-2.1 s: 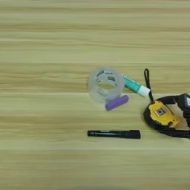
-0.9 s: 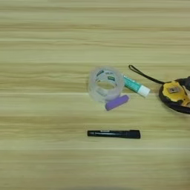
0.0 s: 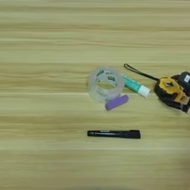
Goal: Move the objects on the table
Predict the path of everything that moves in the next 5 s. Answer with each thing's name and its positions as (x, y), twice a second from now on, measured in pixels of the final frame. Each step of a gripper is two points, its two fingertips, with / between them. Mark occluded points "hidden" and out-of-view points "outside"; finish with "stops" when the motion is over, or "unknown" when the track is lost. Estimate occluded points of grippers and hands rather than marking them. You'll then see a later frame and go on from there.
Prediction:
purple rectangular block: (117, 103) (117, 103) (117, 103) (117, 103) (117, 103) (117, 103) (117, 103) (117, 103) (116, 103) (114, 106) (112, 105)
green and white glue stick: (134, 85) (134, 85) (134, 85) (134, 85) (134, 85) (134, 85) (134, 85) (134, 85) (134, 85) (135, 84) (137, 81)
black two-finger gripper: (167, 78)/(158, 99) (168, 77)/(158, 97) (163, 62)/(151, 85) (153, 66)/(142, 90) (142, 75)/(132, 100) (133, 83)/(126, 109) (128, 88)/(122, 114) (124, 92)/(118, 118) (122, 95)/(117, 116) (120, 99)/(118, 113) (120, 101)/(117, 111)

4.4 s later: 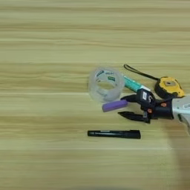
purple rectangular block: (115, 106) (113, 105) (111, 104) (109, 103) (111, 95) (125, 81) (140, 80) (146, 85) (147, 96) (145, 107) (145, 109)
roll of clear tape: (106, 84) (106, 83) (107, 81) stops
green and white glue stick: (134, 85) (136, 82) (139, 78) (139, 79) (137, 80) (135, 82) (134, 83) stops
black two-finger gripper: (120, 99)/(118, 113) (120, 101)/(117, 112) (119, 102)/(117, 110) (118, 102)/(115, 110) (121, 95)/(118, 103) (134, 83)/(131, 90) (149, 82)/(145, 89) (155, 87)/(151, 94) (156, 98)/(152, 104) (154, 106)/(151, 114) (153, 107)/(150, 119)

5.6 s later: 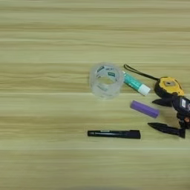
black two-finger gripper: (152, 102)/(148, 124) (150, 97)/(145, 123) (145, 84)/(138, 111) (136, 74)/(128, 102) (121, 71)/(115, 100) (106, 73)/(102, 103) (100, 72)/(93, 99) (100, 73)/(92, 100) (101, 76)/(93, 100) (101, 79)/(95, 99) (101, 83)/(96, 97)

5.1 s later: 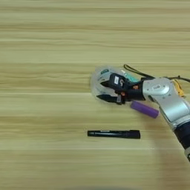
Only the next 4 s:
roll of clear tape: (108, 84) (106, 88) (103, 94) (105, 102) (105, 105) stops
black two-finger gripper: (101, 83)/(96, 96) (99, 89)/(96, 101) (97, 97)/(95, 110) (99, 106)/(97, 120) (98, 108)/(98, 124) (96, 105)/(98, 128) (105, 86)/(102, 109) (114, 67)/(106, 89) (123, 48)/(110, 70)

